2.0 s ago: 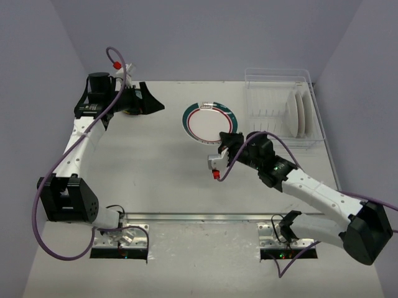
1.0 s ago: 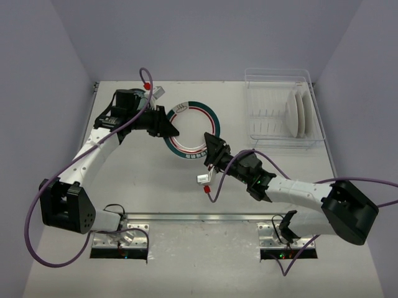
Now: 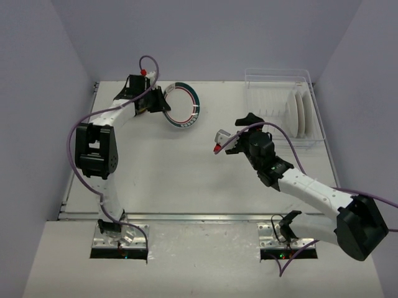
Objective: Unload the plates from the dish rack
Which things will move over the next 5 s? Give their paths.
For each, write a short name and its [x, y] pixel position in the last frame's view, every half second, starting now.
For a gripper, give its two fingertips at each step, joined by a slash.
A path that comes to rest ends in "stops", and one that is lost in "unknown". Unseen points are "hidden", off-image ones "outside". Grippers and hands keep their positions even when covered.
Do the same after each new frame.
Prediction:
plate with orange sunburst: [292, 114] [292, 114] [292, 114] [292, 114] hidden [292, 114] [292, 114] [292, 114] [291, 111] [289, 98] [261, 73]
robot's left gripper: [170, 109]/[170, 109] [173, 107]/[174, 107] [167, 109]/[173, 108] [160, 108]/[168, 107] [166, 103]/[175, 103] [175, 78]/[186, 81] [174, 86]/[184, 89] [173, 86]/[185, 89] [175, 91]/[187, 95] [168, 99]/[183, 102] [158, 98]/[172, 99]
robot's right gripper: [241, 133]/[249, 114] [248, 138]/[259, 119] [252, 140]/[264, 121] [252, 135]/[265, 116] [271, 120]/[293, 108] [296, 111]/[305, 110] [293, 112]/[301, 111] [290, 112]/[295, 111] [288, 113]/[289, 113] [292, 95]/[292, 95] [254, 89]/[254, 88]

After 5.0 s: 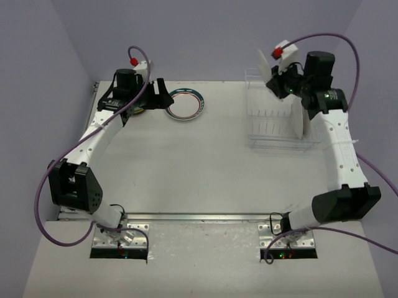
plate with orange sunburst: [265, 70] [216, 113] [199, 125] [195, 118] [189, 108] [174, 94] [174, 92] [180, 101] [185, 103] stops
robot's left gripper: [159, 100]/[173, 101] [162, 108]/[171, 109] [172, 116]/[179, 118] [185, 127]/[186, 127] [175, 108]/[176, 108] [165, 98]/[165, 98] [166, 97]/[166, 96] [170, 104]/[173, 103] [172, 109]/[182, 108] [167, 109]/[182, 108] [165, 102]/[180, 104]
robot's right gripper: [268, 83]/[269, 83] [221, 128]/[221, 128] [209, 137]/[209, 137] [207, 138]/[207, 138] [225, 136]/[225, 120] [242, 132]/[250, 113] [244, 132]/[254, 112] stops

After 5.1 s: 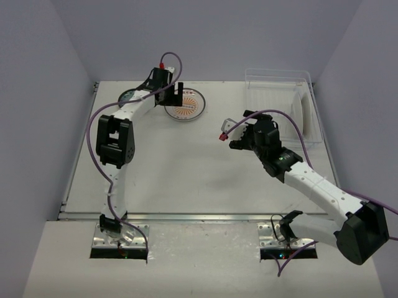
white plate with lettered green rim: [297, 115] [297, 115] [297, 115] [297, 115] [297, 114] [297, 113] [296, 95] [273, 93] [204, 143] [192, 129] [191, 127]
robot's left gripper: [166, 102]/[182, 104] [157, 87]/[175, 90] [155, 100]/[173, 104] [160, 102]/[178, 106] [161, 102]/[178, 107] [162, 103]/[180, 107] [159, 102]/[180, 106] [157, 106]/[174, 105] [161, 106]/[173, 108] [172, 125]/[177, 127] [178, 137]/[179, 137]
robot's right gripper: [246, 132]/[257, 112] [273, 112]/[295, 101] [291, 112]/[306, 110] [290, 114]/[303, 112] [290, 118]/[299, 116] [293, 117]/[294, 117] [297, 97]/[298, 97] [252, 93]/[253, 92] [214, 151]/[214, 151] [203, 138]/[203, 138] [201, 136]/[201, 135]

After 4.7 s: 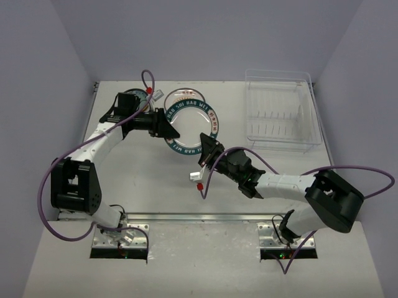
white plate with lettered green rim: [191, 127] [192, 127] [181, 106] [178, 101] [180, 103] [189, 102] [186, 103] stops
robot's left gripper: [177, 135]/[179, 136] [179, 135]/[180, 135] [170, 104]/[171, 104] [170, 106]/[171, 105] [165, 106]/[175, 104] [164, 106]/[182, 108] [150, 100]/[169, 101] [152, 100]/[171, 103] [154, 101]/[173, 104] stops
robot's right gripper: [201, 136]/[201, 135] [207, 137]/[203, 127] [229, 131]/[228, 118] [243, 129]/[248, 112] [245, 130]/[251, 112] [259, 111]/[278, 95] [275, 115]/[298, 104] [302, 106]/[321, 104] [300, 114]/[312, 113] [301, 118]/[302, 118] [301, 116]/[303, 116]

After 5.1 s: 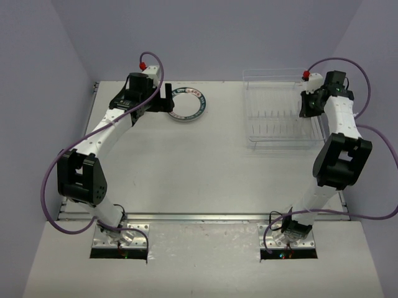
white plate with green and red rim: [305, 113] [308, 104] [279, 82] [228, 119] [213, 123] [211, 128] [208, 130] [189, 110] [180, 98] [182, 100] [183, 101]
robot's left gripper: [155, 102]/[174, 105] [154, 102]/[174, 105] [162, 100]/[180, 104] [174, 104]/[185, 109] [180, 117]/[189, 121] [187, 126]/[190, 127] [190, 129]/[190, 129] [166, 104]/[166, 104] [165, 98]/[165, 98] [167, 101]/[167, 101] [165, 99]/[170, 97]
robot's right gripper: [302, 115]/[303, 115] [306, 102]/[307, 102] [277, 93]/[278, 92] [233, 131]/[233, 130] [221, 132]/[221, 131] [220, 137]/[220, 136] [218, 140]/[216, 136] [222, 138]/[224, 120] [221, 129]/[228, 107] [221, 132]/[229, 110] [221, 129]/[231, 107]

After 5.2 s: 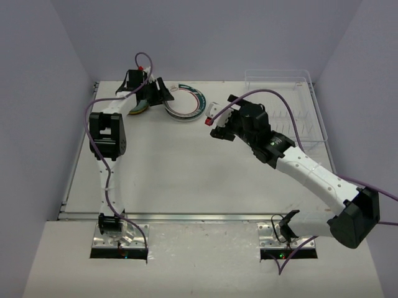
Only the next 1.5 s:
robot's left gripper: [167, 102]/[175, 99] [164, 104]/[175, 103] [134, 86]/[154, 85] [135, 110]/[156, 116]
robot's right gripper: [223, 123]/[235, 101] [227, 121]/[242, 102] [229, 122]/[246, 106] [217, 133]/[235, 122]

